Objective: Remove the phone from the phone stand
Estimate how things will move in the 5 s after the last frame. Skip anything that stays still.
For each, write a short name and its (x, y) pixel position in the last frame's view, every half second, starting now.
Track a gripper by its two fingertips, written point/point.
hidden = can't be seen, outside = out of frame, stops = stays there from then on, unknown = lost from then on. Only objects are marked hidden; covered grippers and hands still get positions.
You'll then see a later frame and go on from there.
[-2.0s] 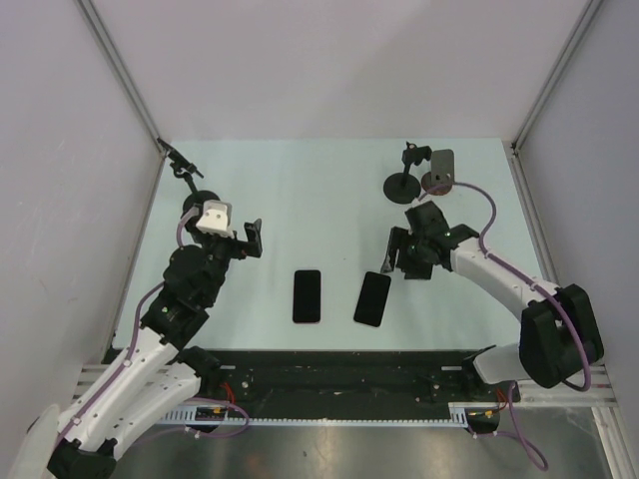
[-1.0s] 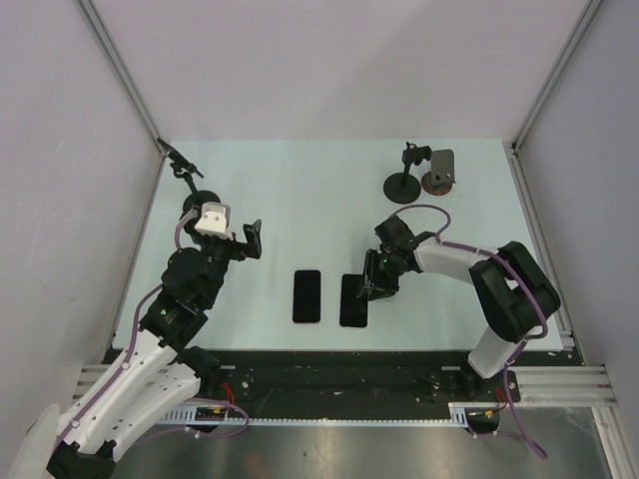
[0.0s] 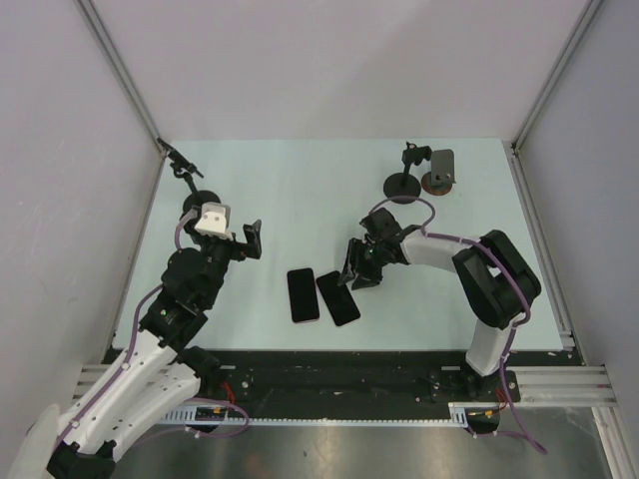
black phone: (178, 157) (178, 157) (178, 157) (178, 157) (178, 157) (178, 157) (178, 157) (178, 157) (178, 157) (204, 155) (291, 156)
black round-base phone stand: (197, 194) (197, 194) (197, 194) (197, 194) (197, 194) (197, 194) (197, 194) (197, 194) (197, 194) (219, 185) (301, 189)
robot's left gripper: (219, 213)/(258, 220) (219, 213)/(258, 220) (219, 213)/(258, 220) (219, 213)/(258, 220) (219, 213)/(258, 220) (219, 213)/(258, 220) (221, 203)/(260, 206) (169, 173)/(202, 155) (160, 161)/(183, 141) (189, 147)/(190, 146) (280, 147)/(281, 147)
robot's right gripper: (340, 282)/(353, 286) (357, 311)/(371, 309) (348, 325)/(360, 321) (341, 325)/(353, 322) (338, 322)/(350, 319) (337, 320)/(349, 317) (351, 268)/(375, 263) (376, 243)/(407, 235) (378, 242)/(409, 233) (381, 242)/(412, 233) (376, 239)/(407, 229)

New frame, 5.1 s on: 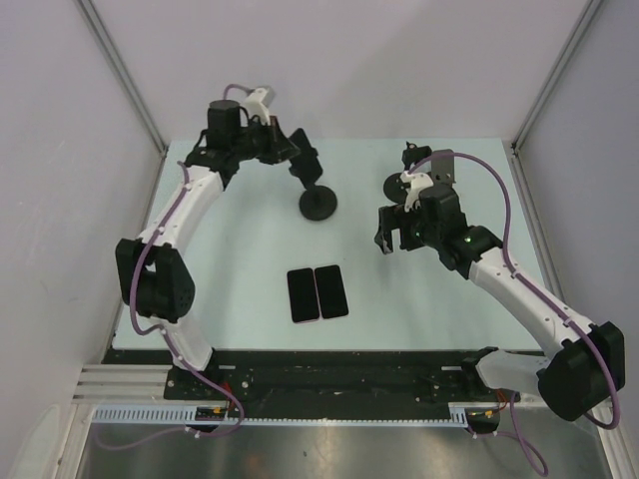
black phone: (305, 157) (366, 194) (385, 210) (385, 211) (385, 211) (385, 211) (385, 211) (385, 211) (385, 211) (383, 212) (378, 216)
black round-base phone stand: (313, 190) (370, 229) (380, 238) (380, 238) (380, 238) (380, 238) (380, 238) (380, 240) (380, 241) (378, 241) (374, 242)
robot's left gripper: (297, 149)/(297, 149) (363, 184)/(364, 185) (372, 180)/(384, 193) (325, 161)/(353, 180) (296, 192)/(327, 206) (306, 199)/(336, 214) (340, 210)/(366, 228) (362, 212)/(377, 225) (374, 215)/(378, 219) (371, 217)/(375, 221) (367, 219)/(369, 222)
robot's right gripper: (377, 238)/(408, 229) (388, 230)/(422, 223) (387, 212)/(422, 204) (374, 194)/(409, 183) (364, 193)/(397, 181) (366, 198)/(392, 188) (366, 199)/(392, 189) (367, 199)/(394, 192) (368, 199)/(394, 192) (369, 203)/(393, 195) (368, 209)/(389, 199)

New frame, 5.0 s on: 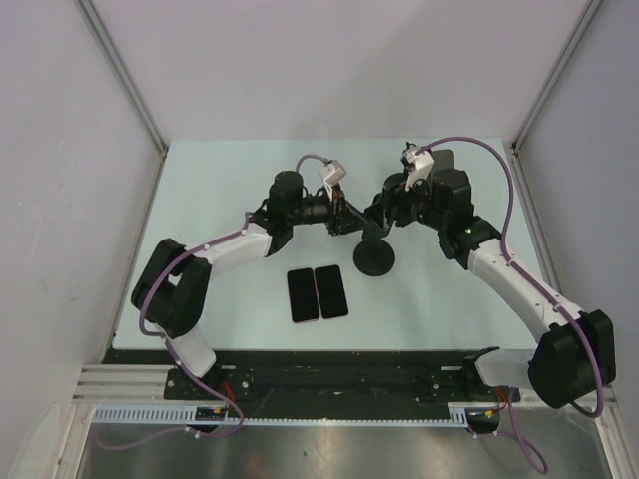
robot's left gripper: (367, 219)/(369, 222) (358, 212)/(361, 217) (363, 217)/(367, 221) (365, 217)/(369, 220) (365, 218)/(370, 221) (357, 220)/(361, 223) (347, 217)/(353, 222) (346, 214)/(362, 230) (360, 209)/(370, 221) (359, 208)/(371, 223) (368, 219)/(369, 220)
robot's right gripper: (368, 209)/(389, 199) (376, 207)/(376, 207) (361, 207)/(391, 196) (359, 199)/(394, 194) (369, 199)/(395, 197) (359, 203)/(385, 197) (361, 209)/(384, 198) stops

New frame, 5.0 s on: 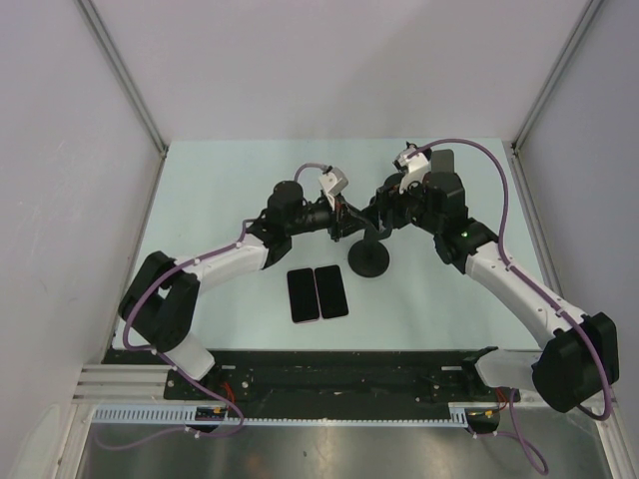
black phone: (376, 218) (371, 218) (372, 214) (374, 215) (374, 215) (374, 218) (376, 225) (380, 227) (378, 226) (357, 224) (334, 227)
robot's left gripper: (368, 218)/(369, 221) (362, 221)/(363, 222) (360, 217)/(361, 219) (364, 219)/(367, 222) (364, 219)/(367, 221) (362, 219)/(365, 222) (358, 220)/(359, 222) (350, 212)/(362, 228) (342, 202)/(362, 225) (342, 206)/(362, 222) (346, 219)/(346, 219)
robot's right gripper: (365, 210)/(388, 199) (368, 213)/(385, 203) (368, 208)/(395, 196) (363, 202)/(399, 194) (357, 200)/(392, 192) (360, 200)/(386, 193) (362, 211)/(381, 200) (372, 207)/(392, 197) (367, 202)/(388, 192) (347, 197)/(370, 190) (332, 204)/(357, 199)

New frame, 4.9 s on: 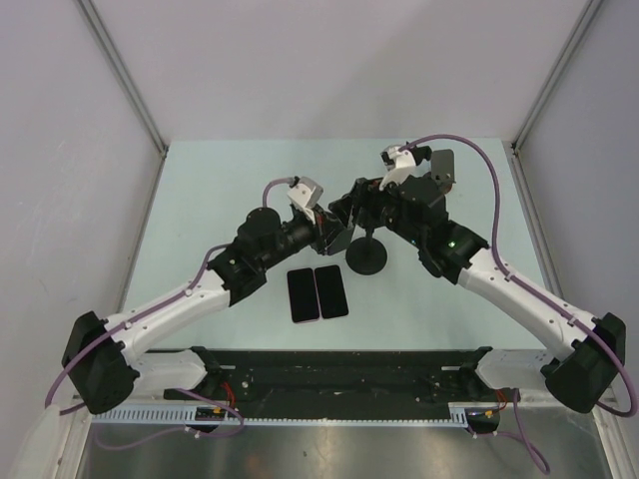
black phone: (339, 227) (297, 231) (262, 276) (268, 296) (273, 296) stops
robot's left gripper: (347, 219)/(347, 219) (299, 227)/(299, 227) (262, 271)/(262, 271) (269, 291)/(269, 291) (273, 292)/(273, 292) (273, 295)/(278, 291) (268, 296)/(287, 285) (268, 294)/(289, 281) (264, 297)/(291, 287) (257, 297)/(286, 289) (247, 241)/(278, 240)
robot's right gripper: (334, 203)/(358, 198) (326, 200)/(356, 191) (353, 193)/(386, 185) (351, 200)/(383, 190) (351, 200)/(382, 190) (351, 201)/(382, 191) (350, 199)/(381, 190) (360, 201)/(392, 194) (366, 211)/(399, 201) (371, 218)/(402, 206) (378, 214)/(393, 206)

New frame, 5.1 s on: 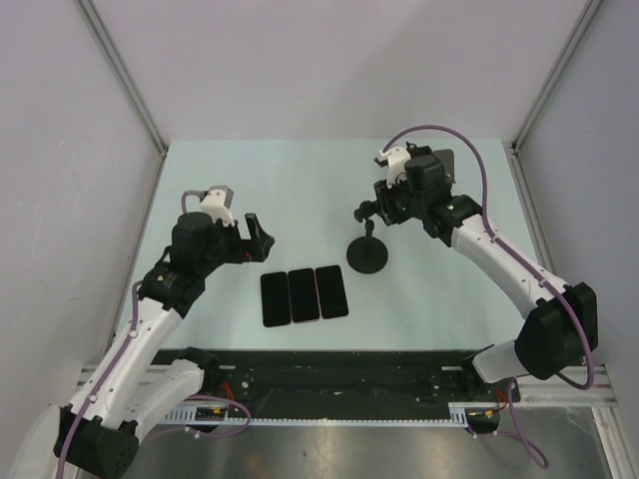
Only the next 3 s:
black round-base phone stand: (367, 239) (367, 214) (365, 177) stops
robot's left gripper: (239, 238)/(272, 238) (208, 242)/(245, 243) (197, 240)/(235, 238) (192, 239)/(230, 236) (141, 235)/(182, 221) (100, 251)/(140, 228) (101, 249)/(141, 226)
robot's right gripper: (378, 211)/(387, 205) (377, 188)/(377, 188) (389, 148)/(389, 147) (375, 142)/(399, 141) (417, 130)/(458, 133) (470, 171)/(514, 182) (467, 174)/(509, 186)

